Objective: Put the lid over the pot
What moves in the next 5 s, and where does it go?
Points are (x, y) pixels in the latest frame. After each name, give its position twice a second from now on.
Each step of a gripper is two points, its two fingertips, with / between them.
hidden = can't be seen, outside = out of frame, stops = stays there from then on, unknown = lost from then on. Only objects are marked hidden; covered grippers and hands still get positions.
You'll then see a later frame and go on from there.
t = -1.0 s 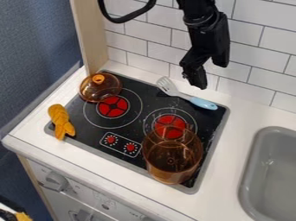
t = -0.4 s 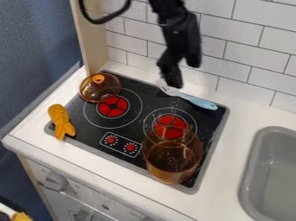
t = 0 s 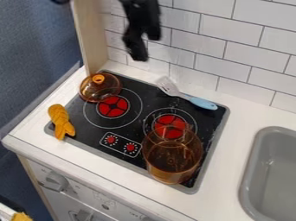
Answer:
amber transparent pot lid: (100, 87) (100, 87) (100, 87) (100, 87) (101, 85) (104, 79) (106, 73) (117, 74) (133, 78) (145, 92) (154, 112)
black robot gripper: (142, 60)/(155, 39) (109, 60)/(123, 40) (96, 72)/(110, 52) (94, 81)/(107, 62) (94, 86)/(106, 70) (96, 78)/(106, 65) (99, 70)/(106, 61) (110, 71)/(116, 61) (126, 77)/(133, 64) (138, 92)/(145, 78) (148, 112)/(156, 98)

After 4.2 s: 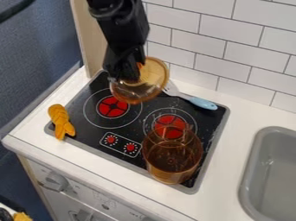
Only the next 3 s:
amber transparent pot lid: (139, 80) (149, 100) (158, 120) (168, 140) (172, 145) (173, 147) (173, 147)
black robot gripper: (132, 80)/(139, 66) (142, 100)/(150, 86) (153, 120)/(160, 106) (163, 140)/(170, 126) (167, 146)/(174, 133) (170, 147)/(176, 134) (171, 141)/(178, 127)

